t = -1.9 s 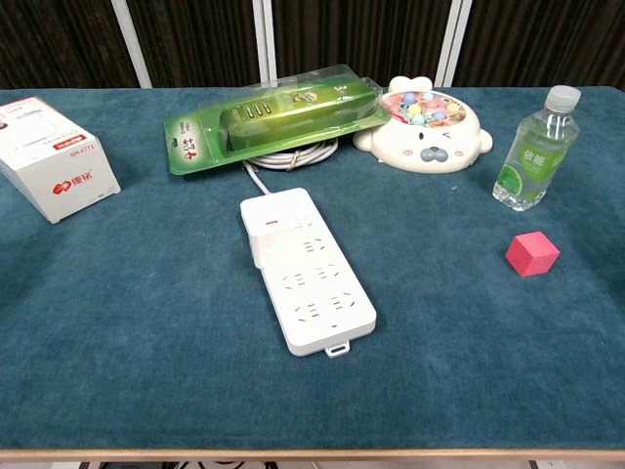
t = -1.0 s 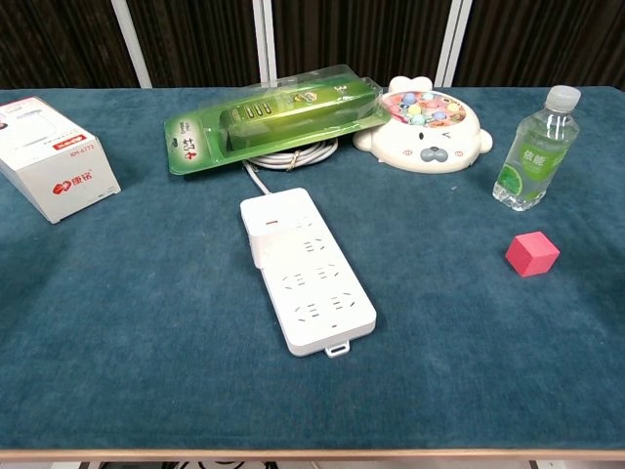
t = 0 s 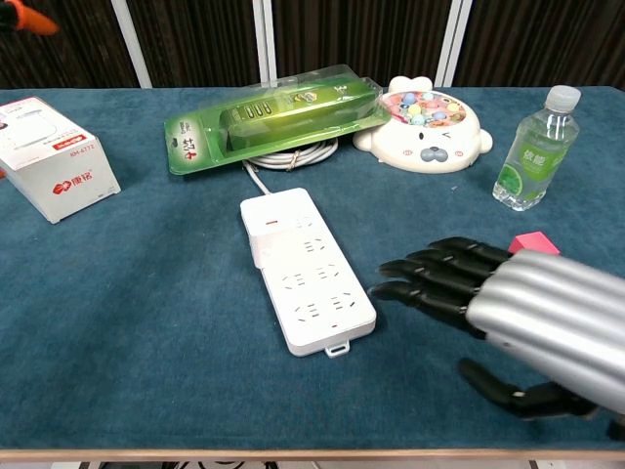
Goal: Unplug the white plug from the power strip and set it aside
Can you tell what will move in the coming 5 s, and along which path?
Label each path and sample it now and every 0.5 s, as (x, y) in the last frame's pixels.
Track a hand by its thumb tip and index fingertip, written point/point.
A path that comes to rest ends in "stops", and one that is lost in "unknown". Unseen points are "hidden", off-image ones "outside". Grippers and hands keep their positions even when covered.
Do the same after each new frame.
left robot hand: (3, 175)/(57, 29) (94, 172)/(155, 43) (119, 183)/(184, 63) (140, 196)/(211, 88) (169, 212)/(240, 125) (218, 244)/(278, 185) (241, 261)/(290, 214) (250, 270)/(298, 225) (258, 271)/(298, 233) (264, 272)/(299, 237) (265, 272)/(300, 237)
right robot hand: (461, 363)/(369, 291) (394, 368)/(313, 301) (355, 384)/(279, 321) (347, 382)/(274, 325) (344, 382)/(273, 328) (347, 385)/(275, 329) (350, 385)/(278, 329) (353, 385)/(280, 329) (354, 384)/(281, 329) stops

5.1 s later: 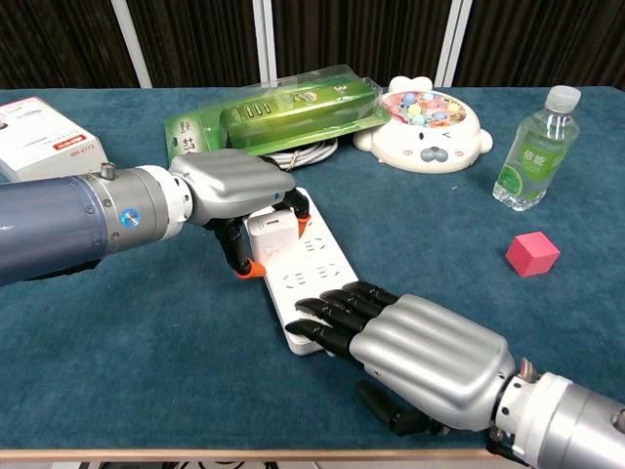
white plug: (274, 238) (287, 233) (291, 230) (292, 229) (281, 234) (274, 239) (278, 235) (285, 187) (236, 136) (153, 184) (99, 225)
left robot hand: (266, 272)/(300, 236) (274, 263)/(311, 219) (277, 259)/(311, 216) (280, 255)/(312, 214) (276, 255)/(305, 216) (268, 258)/(298, 218) (271, 254)/(300, 214) (281, 207)/(305, 164) (230, 153)/(247, 111) (153, 197)/(175, 155) (107, 226)/(146, 155)
right robot hand: (358, 384)/(285, 327) (361, 384)/(288, 324) (362, 385)/(290, 324) (361, 387)/(290, 326) (359, 389)/(288, 329) (358, 395)/(286, 334) (358, 400)/(286, 337) (361, 397)/(288, 335) (367, 355)/(296, 295) (403, 243)/(337, 178) (474, 208)/(413, 134)

